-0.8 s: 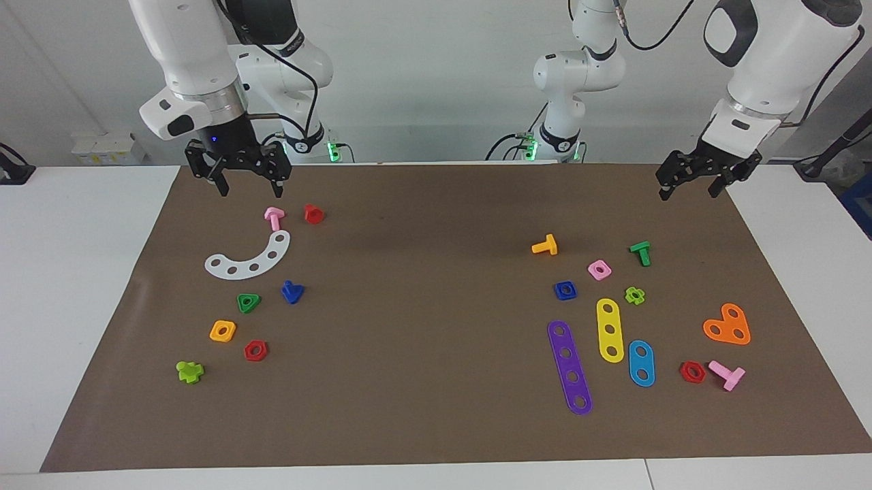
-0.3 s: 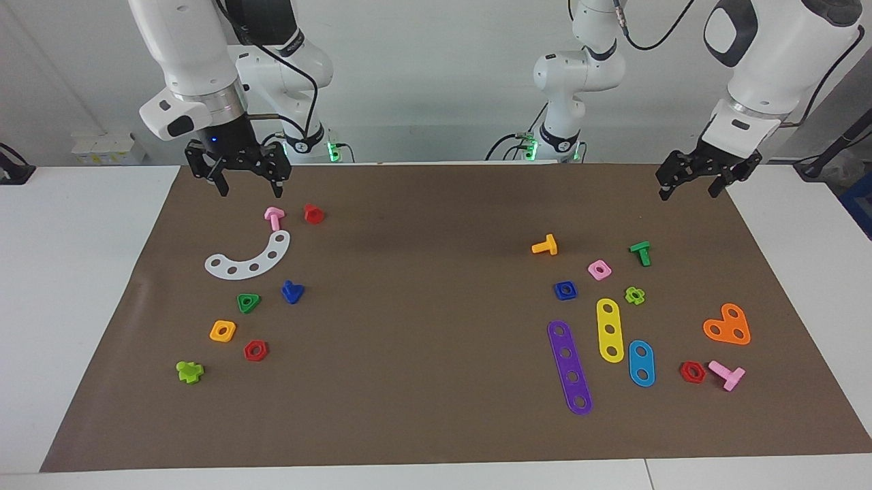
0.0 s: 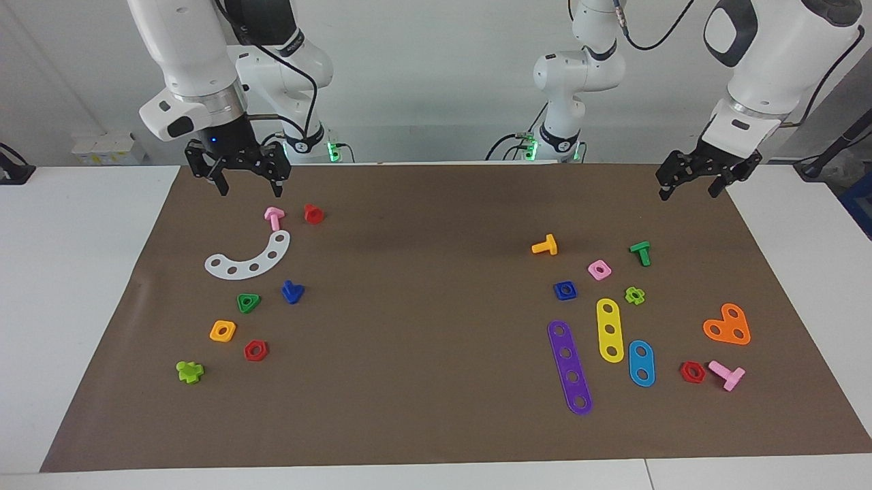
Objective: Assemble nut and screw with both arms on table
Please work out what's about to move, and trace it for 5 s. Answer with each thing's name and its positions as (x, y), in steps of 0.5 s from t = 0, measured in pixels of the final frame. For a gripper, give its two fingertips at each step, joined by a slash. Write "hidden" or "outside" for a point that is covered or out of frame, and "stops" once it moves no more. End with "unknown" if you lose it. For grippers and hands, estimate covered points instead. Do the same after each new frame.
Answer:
blue screw: (292, 291) (292, 291) (292, 291) (292, 291) (292, 291) (292, 291) (298, 293) (350, 287) (404, 281) (436, 284) (436, 284)
robot's left gripper: (667, 196)/(713, 192) (667, 196)/(713, 192) (667, 196)/(713, 192) (659, 196)/(705, 193) (627, 214)/(671, 213) (571, 276)/(607, 274) (548, 295)/(576, 292) (553, 298)/(580, 295) (554, 296)/(581, 293) (560, 294)/(583, 291) (561, 294)/(578, 292)
robot's right gripper: (227, 192)/(276, 193) (219, 195)/(268, 198) (237, 237)/(282, 238) (258, 268)/(296, 268) (275, 292)/(307, 291) (283, 292)/(302, 291) (288, 292)/(296, 292) (345, 285)/(352, 286) (408, 279)/(416, 280) (432, 283)/(439, 284) (412, 284)/(443, 289)

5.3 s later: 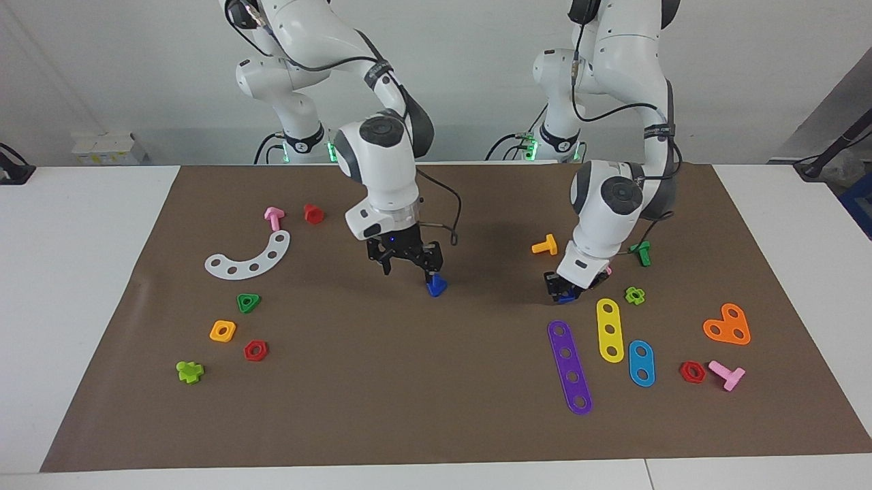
blue square nut: (564, 294) (508, 284) (437, 266) (435, 271) (438, 276) stops
robot's left gripper: (556, 297)/(573, 295) (470, 280)/(488, 278) (422, 269)/(440, 267) (426, 276)/(444, 273) (428, 281)/(445, 278) (428, 282)/(448, 279) (428, 282)/(463, 275) (538, 292)/(578, 283) (629, 251)/(670, 245) (627, 216)/(670, 211) (631, 210)/(673, 205)
robot's right gripper: (389, 274)/(427, 281) (303, 252)/(345, 259) (252, 213)/(298, 216) (240, 209)/(289, 208) (236, 210)/(285, 208) (235, 210)/(284, 208) (233, 209)/(282, 208) (226, 206)/(276, 206) (222, 195)/(272, 195) stops

